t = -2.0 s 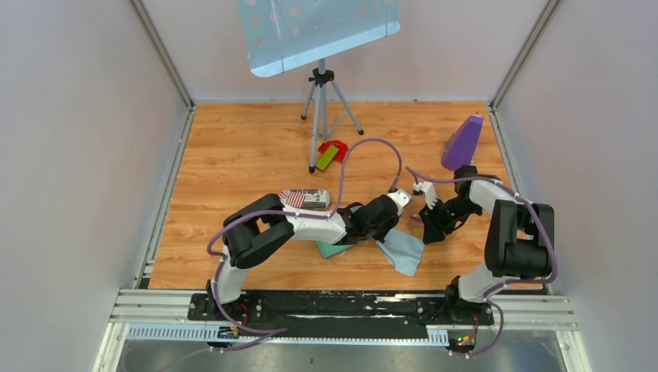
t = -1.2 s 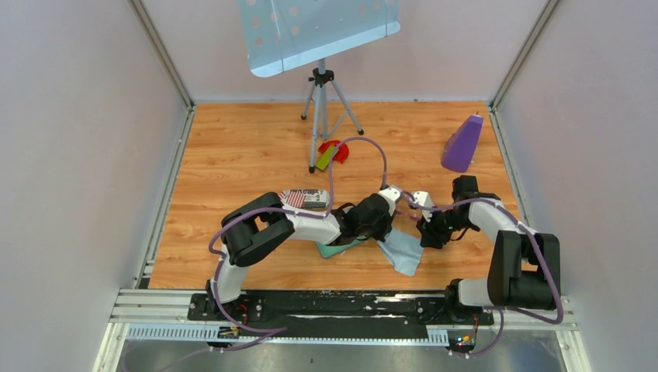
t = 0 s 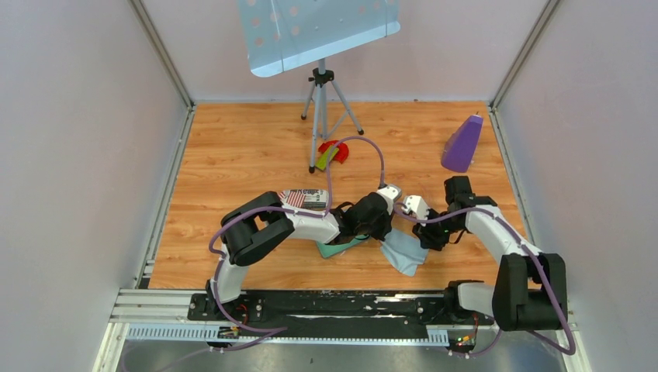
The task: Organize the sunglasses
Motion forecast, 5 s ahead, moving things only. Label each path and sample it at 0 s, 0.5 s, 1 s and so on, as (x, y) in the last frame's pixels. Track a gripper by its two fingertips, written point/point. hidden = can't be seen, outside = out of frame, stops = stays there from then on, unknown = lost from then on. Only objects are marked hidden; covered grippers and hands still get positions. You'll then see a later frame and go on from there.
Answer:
robot's left gripper: (391, 229)/(391, 229) (391, 229)/(391, 229) (391, 229)/(391, 229) (391, 229)/(391, 229) (390, 228)/(390, 228) (390, 227)/(390, 227) (390, 226)/(390, 226) (390, 225)/(390, 225) (394, 220)/(394, 220) (399, 216)/(399, 216) (401, 223)/(401, 223)
robot's right gripper: (422, 246)/(425, 237) (424, 252)/(426, 244) (424, 248)/(426, 240) (425, 248)/(425, 245) (427, 243)/(427, 243) (426, 249)/(429, 238) (424, 246)/(425, 241) (426, 240)/(426, 240) (431, 237)/(431, 237) (434, 231)/(434, 231) (435, 232)/(435, 232)

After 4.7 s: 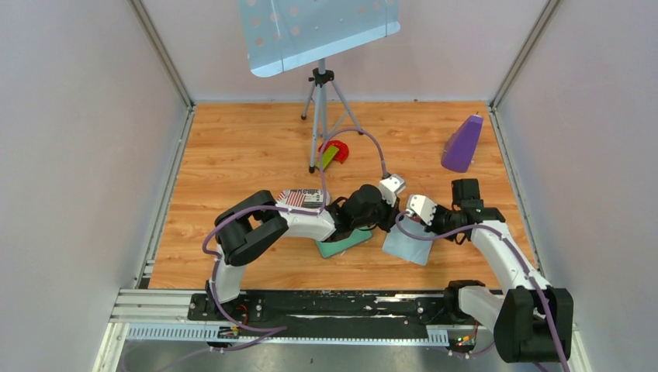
robot's left gripper: (403, 216)/(403, 216) (401, 223)/(401, 223) (401, 225)/(401, 225) (398, 228)/(398, 228) (398, 230)/(398, 230) (397, 231)/(397, 231) (397, 230)/(397, 230) (397, 230)/(397, 230) (397, 230)/(397, 230) (399, 225)/(399, 225) (394, 223)/(394, 223)
robot's right gripper: (435, 229)/(435, 229) (435, 235)/(435, 235) (433, 241)/(433, 241) (432, 248)/(432, 247) (431, 253)/(432, 248) (427, 256)/(429, 244) (427, 253)/(429, 244) (429, 254)/(430, 246) (430, 249)/(430, 249) (433, 243)/(433, 243) (433, 231)/(433, 231)

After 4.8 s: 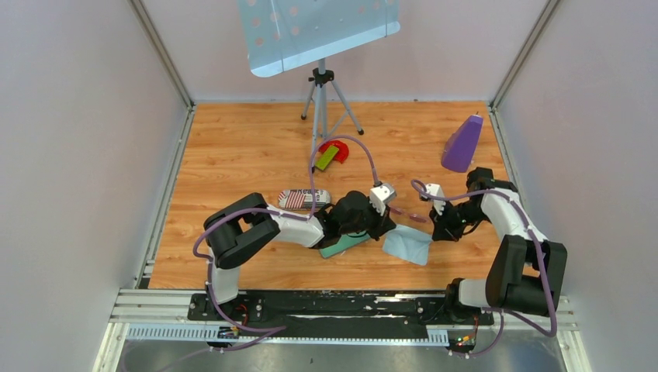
robot's right gripper: (433, 238)/(433, 238) (433, 227)/(433, 227) (437, 230)/(437, 230) (434, 237)/(434, 237) (431, 245)/(431, 245) (429, 249)/(429, 248) (427, 253)/(427, 253) (427, 253)/(427, 253) (428, 252)/(429, 251) (427, 256)/(429, 248) (426, 258)/(426, 251)

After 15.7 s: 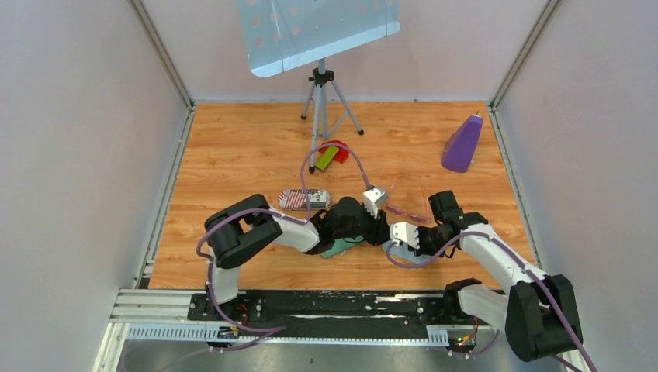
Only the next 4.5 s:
robot's left gripper: (394, 231)/(397, 235) (393, 233)/(398, 237) (396, 235)/(400, 238) (405, 229)/(409, 232) (396, 232)/(401, 236) (404, 229)/(408, 232) (397, 234)/(401, 236) (392, 212)/(397, 217) (384, 207)/(389, 216) (388, 218)/(389, 228)
robot's right gripper: (421, 251)/(421, 250) (421, 251)/(421, 250) (421, 251)/(421, 250) (421, 251)/(421, 250) (421, 251)/(421, 250) (421, 251)/(421, 250) (421, 251)/(421, 250) (425, 242)/(426, 239) (432, 243)/(434, 234) (430, 247)/(432, 241)

